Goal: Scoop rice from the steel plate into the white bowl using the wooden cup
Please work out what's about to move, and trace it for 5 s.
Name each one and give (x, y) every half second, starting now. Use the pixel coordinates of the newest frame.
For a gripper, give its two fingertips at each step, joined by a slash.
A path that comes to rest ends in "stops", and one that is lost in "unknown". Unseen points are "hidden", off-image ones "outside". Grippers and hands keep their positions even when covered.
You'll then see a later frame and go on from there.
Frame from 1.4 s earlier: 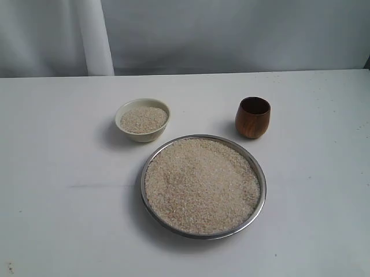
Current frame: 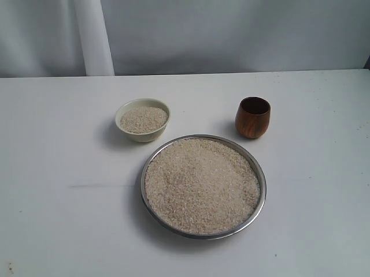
robot's right gripper: outside outside outside outside (310, 75)/(310, 75) (278, 99)/(289, 94) (267, 105)/(310, 87) (259, 126)/(298, 107) (251, 131)/(286, 113) (247, 128)/(282, 108) (241, 127)/(273, 108)

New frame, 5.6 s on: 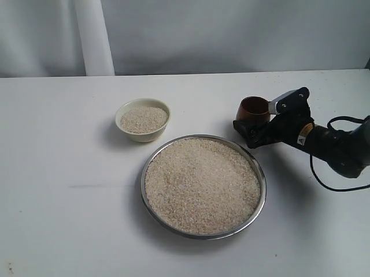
wooden cup: (253, 117) (253, 117) (253, 117) (253, 117) (250, 117) (253, 113) (258, 95) (238, 101) (237, 120) (242, 139) hidden
robot's right gripper: (236, 124)/(267, 105) (236, 130)/(266, 111) (236, 127)/(265, 108) (230, 132)/(258, 113) (230, 127)/(252, 113) (230, 127)/(252, 113) (244, 94)/(271, 75) (239, 111)/(257, 71) (233, 122)/(250, 81) (257, 161)/(259, 120) (251, 144)/(240, 105)

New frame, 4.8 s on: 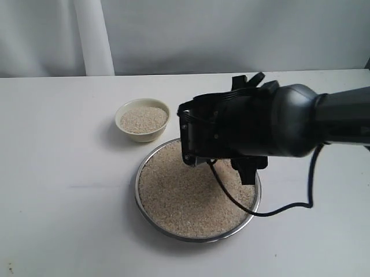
wooden cup: hidden hidden hidden (234, 178) (226, 178) (214, 177) (206, 171) (196, 166) (193, 165) (187, 136) (180, 100)
robot's right gripper: (255, 151)/(250, 111) (251, 163)/(238, 125) (251, 176)/(240, 137) (247, 185)/(237, 145) (240, 192)/(230, 155) (221, 193)/(216, 156) (212, 193)/(214, 157) (199, 191)/(209, 157) (190, 189)/(207, 158) (183, 166)/(203, 136) (178, 131)/(201, 101)

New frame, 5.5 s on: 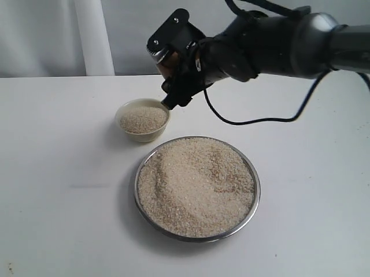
wooden cup: (172, 65) (157, 86) hidden hidden (168, 88) (163, 80) (159, 74) (158, 74) (155, 73) (179, 99) (222, 143)
robot's right gripper: (172, 91)/(195, 64) (154, 105)/(167, 74) (173, 105)/(178, 73) (170, 99)/(167, 65) (182, 103)/(173, 71) (182, 95)/(169, 65) (173, 81)/(154, 52) (174, 94)/(164, 60) (159, 95)/(165, 55) (191, 128)/(197, 92) (237, 164)/(234, 127)

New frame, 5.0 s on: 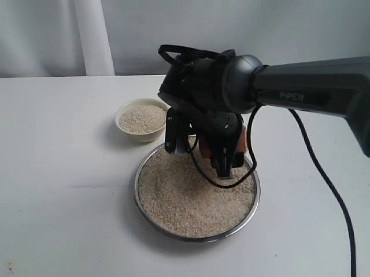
wooden cup: (222, 143) (227, 150) (221, 156) (209, 159) (200, 158) (196, 155) (192, 152) (192, 150) (193, 134) (186, 93) (172, 65)
robot's right gripper: (237, 164)/(234, 127) (241, 168)/(238, 132) (239, 177)/(233, 142) (220, 181)/(217, 147) (210, 185)/(208, 151) (201, 185)/(203, 152) (192, 178)/(202, 147) (195, 172)/(209, 142) (187, 153)/(207, 124) (179, 114)/(203, 86) (167, 86)/(191, 59)

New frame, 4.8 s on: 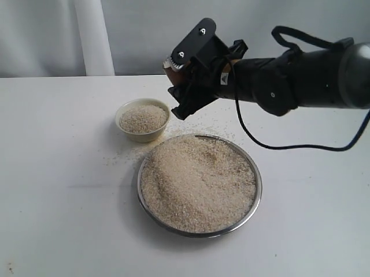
wooden cup: (181, 70) (166, 68) (164, 83) (156, 89) (161, 91) hidden (160, 80) (162, 77) (153, 83) (148, 91) (155, 91)
robot's right gripper: (174, 91)/(199, 64) (155, 88)/(176, 62) (165, 102)/(179, 73) (164, 103)/(172, 71) (169, 104)/(171, 71) (175, 106)/(169, 73) (179, 98)/(167, 66) (175, 89)/(160, 58) (170, 95)/(154, 64) (149, 101)/(150, 63) (170, 128)/(171, 90)

